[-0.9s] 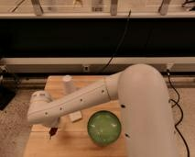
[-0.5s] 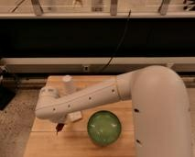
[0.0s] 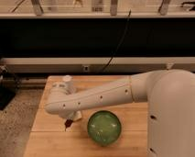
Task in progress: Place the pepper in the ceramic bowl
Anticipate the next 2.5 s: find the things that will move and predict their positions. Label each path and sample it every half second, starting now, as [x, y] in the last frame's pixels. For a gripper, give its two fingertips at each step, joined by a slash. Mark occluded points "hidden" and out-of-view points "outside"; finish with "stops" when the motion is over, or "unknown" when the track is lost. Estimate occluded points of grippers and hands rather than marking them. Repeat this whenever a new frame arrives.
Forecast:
dark red pepper: [70, 122] [83, 120] [91, 123] [100, 126] [103, 130] [106, 134]
robot's right gripper: [72, 120]/[70, 120] [85, 119]/[84, 119] [97, 122]/[96, 121] [108, 129]/[97, 123] [114, 135]/[96, 123] [114, 136]/[96, 123]

